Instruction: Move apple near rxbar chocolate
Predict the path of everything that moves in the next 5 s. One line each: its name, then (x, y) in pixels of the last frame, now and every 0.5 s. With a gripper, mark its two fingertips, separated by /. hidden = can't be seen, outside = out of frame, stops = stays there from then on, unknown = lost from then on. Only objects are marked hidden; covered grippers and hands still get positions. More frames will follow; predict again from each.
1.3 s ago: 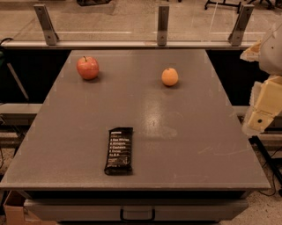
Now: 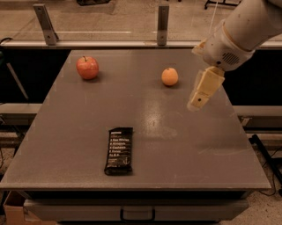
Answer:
red apple: (88, 68) (88, 68) (88, 68) (88, 68) (88, 68) (88, 68) (88, 68) (88, 68) (88, 68) (89, 66) (92, 61)
robot gripper: (191, 108)/(193, 51) (172, 101)/(178, 46) (155, 97)/(163, 45) (138, 94)/(148, 46) (116, 91)/(131, 48) (100, 86)/(117, 47) (83, 81)/(102, 47) (77, 81)/(95, 50) (78, 78)/(91, 55) (81, 75)/(90, 57) (84, 73)/(93, 52)

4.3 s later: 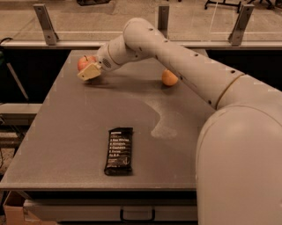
red apple: (89, 67) (91, 63) (95, 66) (104, 79) (113, 91) (120, 101) (123, 108) (124, 110) (126, 112) stops
robot gripper: (80, 76)/(89, 59) (83, 73)/(92, 54) (88, 79)/(96, 55) (98, 93)/(105, 67) (107, 105)/(112, 79) (113, 115)/(118, 89) (116, 122)/(120, 94) (118, 128)/(120, 94) (120, 133)/(121, 94) (142, 130)/(147, 77) (178, 110)/(193, 56)

